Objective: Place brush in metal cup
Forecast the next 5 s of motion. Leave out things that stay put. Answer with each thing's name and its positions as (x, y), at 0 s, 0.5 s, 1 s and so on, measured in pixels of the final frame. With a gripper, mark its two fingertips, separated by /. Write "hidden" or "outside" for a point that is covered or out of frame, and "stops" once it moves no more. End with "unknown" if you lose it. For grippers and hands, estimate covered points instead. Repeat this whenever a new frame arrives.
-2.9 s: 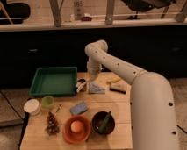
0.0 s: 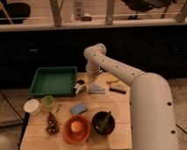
white dish brush with black bristles: (86, 83) (85, 81) (85, 80) (83, 80) (82, 80) (82, 80) (82, 79) (82, 80) (82, 80) (91, 82) (100, 88)
metal cup: (82, 86) (82, 86) (83, 87) (82, 87) (81, 87) (81, 87) (81, 87) (81, 87) (81, 87) (84, 87) (88, 91)
robot's right gripper: (92, 85)/(89, 81) (91, 82)/(90, 81) (90, 80)/(89, 79) (88, 80)/(88, 79) (87, 80)/(87, 79) (88, 79)/(87, 79) (88, 79)/(87, 78) (87, 80)/(86, 78) (90, 84)/(83, 75) (92, 86)/(81, 73) (92, 85)/(82, 73)

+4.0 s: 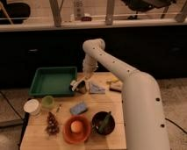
white dish brush with black bristles: (82, 80) (91, 82) (100, 88) (108, 94) (110, 94) stops
metal cup: (81, 87) (84, 87) (88, 91) (90, 98) (87, 101) stops

